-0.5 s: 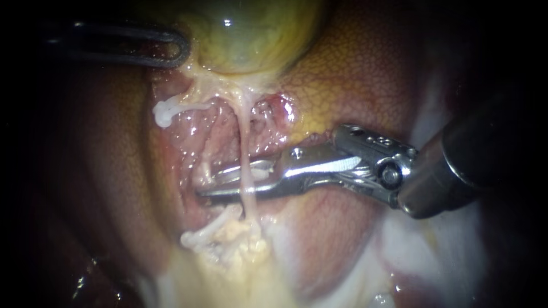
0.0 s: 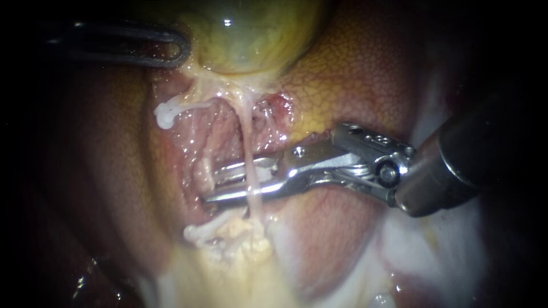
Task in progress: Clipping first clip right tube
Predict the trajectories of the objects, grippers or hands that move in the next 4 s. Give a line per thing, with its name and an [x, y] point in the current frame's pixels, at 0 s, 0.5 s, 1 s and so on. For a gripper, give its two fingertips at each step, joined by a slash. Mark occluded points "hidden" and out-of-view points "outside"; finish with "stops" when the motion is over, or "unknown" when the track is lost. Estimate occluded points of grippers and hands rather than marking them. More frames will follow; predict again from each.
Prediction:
white surgical clip: [248, 175] [259, 173] [269, 170] [287, 169] [295, 180] [290, 186] [267, 196] [256, 214] [256, 220]
right gripper: [202, 200]/[215, 172] [220, 200]/[226, 164] [238, 199]/[237, 156] [265, 198]/[255, 152] [273, 213]/[261, 163] [263, 217]/[259, 169] [243, 228]/[235, 180] [232, 250]/[221, 198] [233, 258]/[216, 205]

